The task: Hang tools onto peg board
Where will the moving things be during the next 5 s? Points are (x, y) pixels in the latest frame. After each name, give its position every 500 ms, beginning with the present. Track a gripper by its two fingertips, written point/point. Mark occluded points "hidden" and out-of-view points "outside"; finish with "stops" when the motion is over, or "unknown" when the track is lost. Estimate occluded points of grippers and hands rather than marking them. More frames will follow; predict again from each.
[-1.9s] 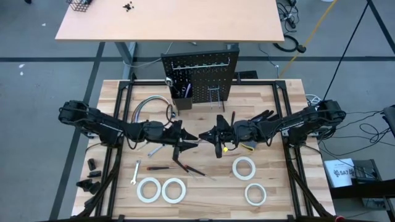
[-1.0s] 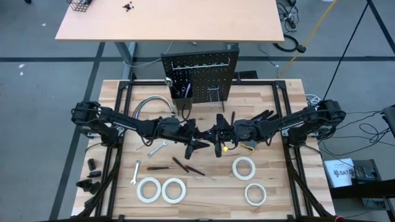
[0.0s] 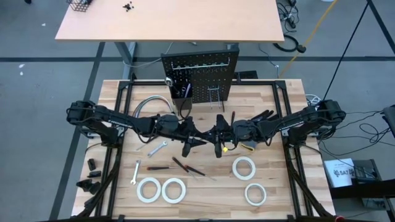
silver open-end wrench: (194, 139) (197, 138) (200, 136) stops
robot's left gripper: (206, 137)/(206, 143) (206, 140)/(206, 140) (204, 138)/(204, 139) (201, 135)/(201, 135) (201, 135)/(201, 136) (202, 134)/(202, 134) (205, 134)/(205, 134) (205, 134)/(205, 134) (205, 133)/(205, 137) stops
robot's right gripper: (199, 136)/(199, 135) (199, 136)/(199, 136) (203, 135)/(204, 128) (206, 132)/(207, 124) (205, 133)/(205, 125) (205, 131)/(205, 128) (204, 131)/(204, 127) (203, 130)/(203, 127) (203, 132)/(203, 131) stops

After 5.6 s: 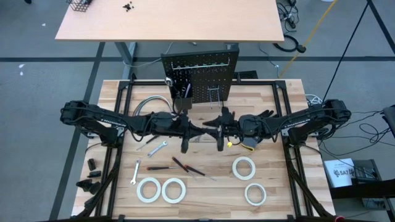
silver open-end wrench: (201, 133) (187, 105) (179, 88) (178, 86) (177, 84) (177, 86) (177, 89) stops
robot's left gripper: (205, 131)/(205, 132) (189, 103)/(189, 104) (179, 80)/(180, 80) (180, 81)/(180, 81) (179, 79)/(179, 79) (179, 80)/(179, 80) (176, 78)/(180, 82) (169, 81)/(173, 86) (163, 146)/(164, 151) (153, 146)/(156, 151) (152, 151)/(155, 155)
robot's right gripper: (201, 128)/(203, 124) (208, 121)/(211, 113) (208, 121)/(211, 113) (208, 122)/(211, 114) (208, 123)/(211, 115) (208, 123)/(211, 116) (208, 123)/(211, 116) (208, 127)/(211, 120) (202, 139)/(204, 131) (194, 147)/(195, 140) (194, 147)/(195, 140)

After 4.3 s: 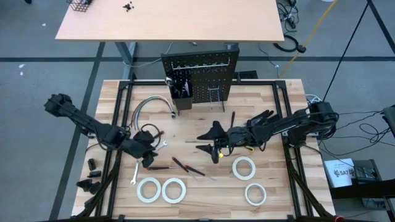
silver open-end wrench: (157, 149) (157, 149) (158, 150) (164, 154) (167, 153) (172, 153) (180, 152) (183, 152) (183, 152) (186, 147) (186, 147)
robot's left gripper: (155, 149)/(158, 154) (153, 148)/(156, 153) (153, 153)/(155, 156) (160, 159)/(160, 159) (164, 158)/(164, 158) (169, 155)/(169, 155) (176, 154)/(176, 154) (178, 153)/(178, 153) (178, 153)/(178, 153) (181, 149)/(181, 149) (181, 149)/(181, 149)

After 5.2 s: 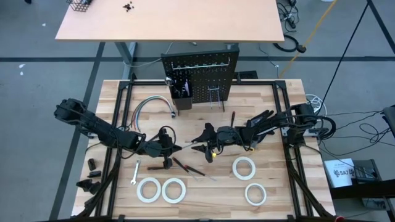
silver open-end wrench: (186, 147) (186, 150) (186, 155) (185, 155) (184, 155) (184, 155) (184, 156) (185, 156) (183, 156) (182, 154) (184, 147)
robot's left gripper: (181, 149)/(181, 149) (182, 149)/(182, 149) (184, 151)/(185, 156) (188, 150)/(189, 155) (191, 154)/(191, 159) (190, 156)/(190, 158) (190, 157)/(190, 157) (190, 157)/(190, 157) (186, 156)/(186, 157) (187, 152)/(187, 153) (188, 147)/(188, 147)
robot's right gripper: (191, 148)/(192, 142) (191, 147)/(192, 147) (192, 152)/(192, 152) (191, 151)/(191, 151) (189, 151)/(189, 151) (189, 152)/(189, 152) (190, 153)/(190, 153) (189, 152)/(189, 148) (190, 148)/(190, 143) (197, 144)/(197, 144) (196, 135)/(196, 135)

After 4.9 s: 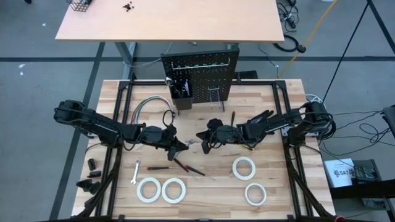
silver open-end wrench: (184, 148) (185, 144) (185, 140) (185, 138) (184, 139) (183, 141) (183, 138) (181, 133) (177, 118) (173, 100) (172, 89)
robot's left gripper: (188, 148)/(188, 148) (188, 144)/(188, 144) (188, 140)/(188, 140) (188, 137)/(189, 138) (187, 137)/(188, 138) (187, 137)/(187, 137) (187, 136)/(187, 136) (185, 131)/(185, 132) (179, 116)/(180, 116) (174, 92)/(174, 92) (172, 83)/(173, 83)
robot's right gripper: (197, 135)/(197, 135) (196, 130)/(196, 130) (195, 128)/(195, 128) (192, 126)/(192, 126) (184, 128)/(184, 128) (183, 129)/(183, 129) (187, 118)/(187, 118) (193, 113)/(193, 113) (208, 112)/(208, 112) (208, 115)/(208, 115) (209, 115)/(209, 115)

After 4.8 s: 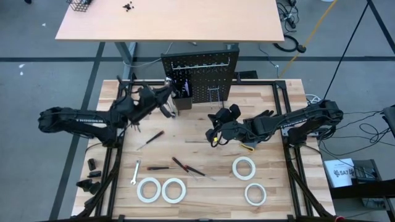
robot's left gripper: (173, 85)/(174, 86) (174, 82)/(175, 82) (177, 82)/(177, 82) (178, 86)/(179, 86) (179, 86)/(179, 87) (179, 87)/(179, 87) (177, 85)/(180, 88) (171, 86)/(172, 90) (176, 127)/(175, 131) (159, 159)/(159, 163) (135, 167)/(138, 169)
robot's right gripper: (209, 115)/(209, 115) (209, 113)/(209, 113) (210, 113)/(210, 113) (210, 112)/(210, 112) (210, 112)/(210, 112) (210, 112)/(210, 112) (210, 112)/(210, 112) (209, 114)/(209, 114) (208, 115)/(208, 115) (197, 127)/(197, 127) (195, 137)/(195, 137)

